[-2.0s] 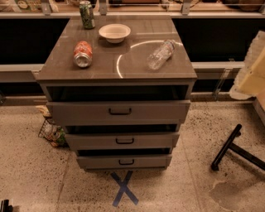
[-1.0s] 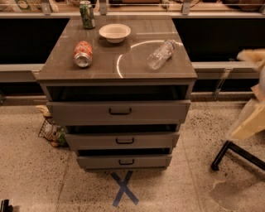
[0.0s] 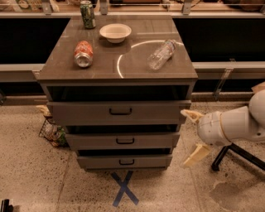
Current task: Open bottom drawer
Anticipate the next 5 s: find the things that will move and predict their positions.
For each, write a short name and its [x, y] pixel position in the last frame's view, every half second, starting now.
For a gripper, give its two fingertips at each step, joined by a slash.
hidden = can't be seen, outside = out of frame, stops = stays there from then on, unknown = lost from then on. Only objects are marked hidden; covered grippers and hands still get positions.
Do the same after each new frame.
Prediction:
robot gripper with tan fingers: [181, 112]/[183, 166] [183, 129]/[187, 181] [182, 133]/[183, 185] [174, 141]/[176, 186] [168, 149]/[172, 191] [164, 155]/[170, 194] [164, 156]/[169, 194] [163, 157]/[168, 193] [160, 157]/[166, 191] [158, 156]/[164, 190] [155, 156]/[161, 188]

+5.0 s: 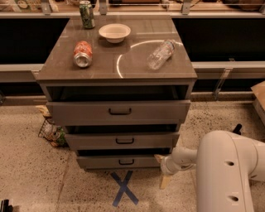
grey drawer with black handle: [125, 159] [125, 159] [125, 159] [124, 160] [124, 161] [124, 163] [124, 164] [124, 166] [124, 166] stops
robot gripper with tan fingers: [155, 156]/[161, 188] [154, 154]/[161, 185] [155, 151]/[161, 181] [155, 153]/[158, 173] [155, 156]/[156, 165] [155, 160]/[156, 169] [156, 161]/[156, 170] [155, 165]/[156, 171] [155, 168]/[156, 171] [157, 173]/[158, 176] [156, 173]/[157, 176]

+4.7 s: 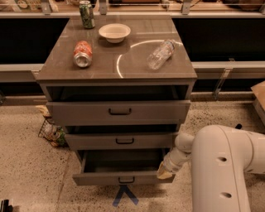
grey drawer with black handle: [124, 168] [124, 168] [124, 168] [124, 168] [124, 168] [124, 168] [124, 168] [124, 169] [124, 173] [124, 178] [124, 182]
robot gripper with tan fingers: [157, 174]/[158, 178] [155, 172]/[156, 175] [153, 170]/[154, 173] [151, 168]/[152, 171] [150, 167]/[151, 170] [149, 165]/[150, 168] [149, 166]/[150, 169] [148, 169]/[149, 171] [149, 178]/[151, 180] [152, 188]/[153, 191] [153, 196]/[155, 199]

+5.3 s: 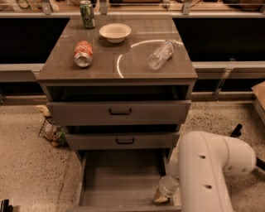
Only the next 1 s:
robot gripper with tan fingers: [154, 199]/[155, 202] [160, 191]/[161, 194] [169, 186]/[169, 190]

